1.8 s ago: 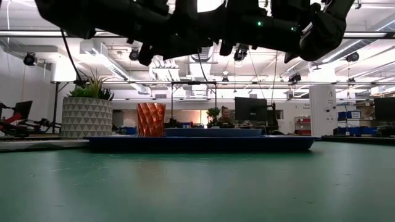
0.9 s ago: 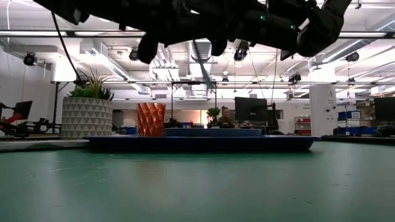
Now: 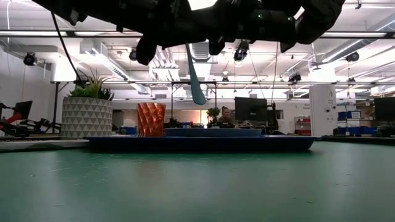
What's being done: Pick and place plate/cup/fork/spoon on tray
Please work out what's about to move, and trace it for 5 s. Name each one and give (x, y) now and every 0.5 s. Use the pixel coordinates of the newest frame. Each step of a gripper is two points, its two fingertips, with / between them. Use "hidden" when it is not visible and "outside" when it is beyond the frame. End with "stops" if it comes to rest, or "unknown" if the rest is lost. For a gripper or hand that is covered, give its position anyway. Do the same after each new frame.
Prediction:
spoon with blue handle: (191, 62) (195, 55) (188, 61) (182, 67) (178, 75) (180, 77) (180, 78) (179, 80) (171, 89) (161, 99) (150, 112)
robot's left gripper: (205, 37)/(205, 37) (201, 43)/(205, 37) (180, 59)/(188, 50) (161, 54)/(170, 42) (180, 55)/(190, 53) (173, 53)/(183, 53) (175, 71)/(185, 71) (186, 77)/(187, 77) (187, 65)/(187, 65) (169, 75)/(169, 75) (159, 111)/(159, 111)
robot's right gripper: (180, 17)/(180, 17) (184, 16)/(184, 16) (193, 25)/(193, 25) (184, 48)/(185, 48) (185, 48)/(185, 48) (186, 51)/(187, 51) (186, 51)/(187, 51) (186, 53)/(186, 53) (185, 51)/(187, 54) (191, 35)/(198, 41) (223, 35)/(229, 37)

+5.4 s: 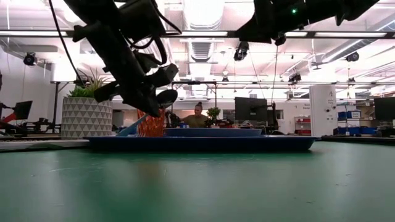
spoon with blue handle: (146, 115) (143, 120) (140, 127) (138, 134) hidden hidden hidden (149, 85) (173, 15) (205, 12) (208, 12)
robot's left gripper: (157, 115)/(157, 115) (152, 119)/(152, 119) (147, 124)/(148, 124) (144, 124)/(154, 122) (133, 131)/(140, 130) (133, 139)/(141, 138) (138, 144)/(139, 144) (157, 102)/(157, 102) outside outside outside
robot's right gripper: (234, 34)/(239, 37) (234, 35)/(239, 37) (234, 35)/(239, 37) (234, 36)/(239, 38) (234, 37)/(239, 39) (234, 37)/(239, 39) (234, 38)/(239, 40) (235, 43)/(240, 44) outside outside outside

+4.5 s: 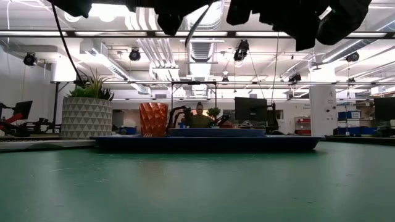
spoon with blue handle: (205, 12) (208, 12) (213, 15) (216, 24) (216, 40) (215, 55) (212, 63) (210, 70) stops
robot's left gripper: outside outside (228, 3)/(229, 2) (225, 17)/(226, 15) (221, 27)/(226, 19) (196, 49)/(205, 46) (192, 52)/(203, 51) (193, 52)/(203, 51) (192, 53)/(203, 50) (199, 56)/(212, 53) (211, 66)/(223, 65)
robot's right gripper: outside outside outside outside outside (210, 46)/(210, 47) (205, 58)/(205, 58) (205, 55)/(205, 55) (205, 56)/(205, 56) (205, 55)/(205, 55) (204, 52)/(204, 52)

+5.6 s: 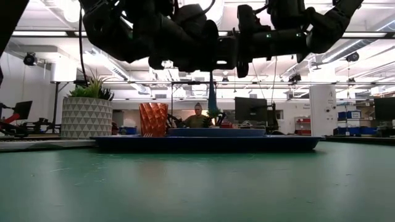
spoon with blue handle: (211, 67) (209, 63) (203, 62) (194, 70) (154, 102) (152, 119) (153, 125) (153, 125) (150, 132) (147, 137) (146, 137)
robot's left gripper: (208, 66)/(212, 66) (210, 64)/(210, 64) (208, 57)/(208, 57) (198, 70)/(198, 70) (154, 107)/(154, 107) (154, 119)/(154, 119) (154, 127)/(154, 127) (155, 128)/(155, 127) (153, 126)/(161, 123) (140, 121)/(142, 121) (136, 141)/(136, 141)
robot's right gripper: (204, 51)/(204, 51) (203, 49)/(204, 49) (203, 49)/(204, 53) (210, 44)/(212, 51) (232, 44)/(234, 50) (238, 42)/(240, 48) (238, 43)/(240, 48) stops

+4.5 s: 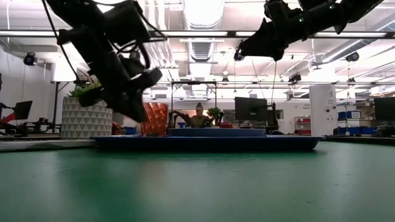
robot's left gripper: (142, 120)/(145, 119) (137, 140)/(137, 140) (135, 136)/(135, 136) (131, 137)/(131, 137) (119, 141)/(119, 141) (114, 135)/(114, 135) (114, 145)/(114, 145) (128, 133)/(128, 133) (138, 138)/(138, 138) (137, 138)/(137, 138) (149, 85)/(149, 85)

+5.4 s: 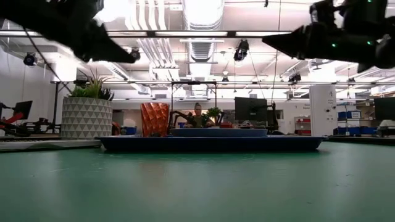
robot's left gripper: (134, 58)/(134, 58) (126, 59)/(126, 59) (154, 98)/(154, 98) (149, 132)/(149, 132) (146, 135)/(146, 135) (148, 139)/(148, 139) (153, 134)/(153, 134) (150, 143)/(150, 143) (143, 135)/(143, 135) (146, 146)/(146, 146) (161, 131)/(161, 131)
robot's right gripper: (260, 37)/(260, 37) (264, 42)/(264, 43) (269, 29)/(269, 30) (272, 30)/(271, 31) stops

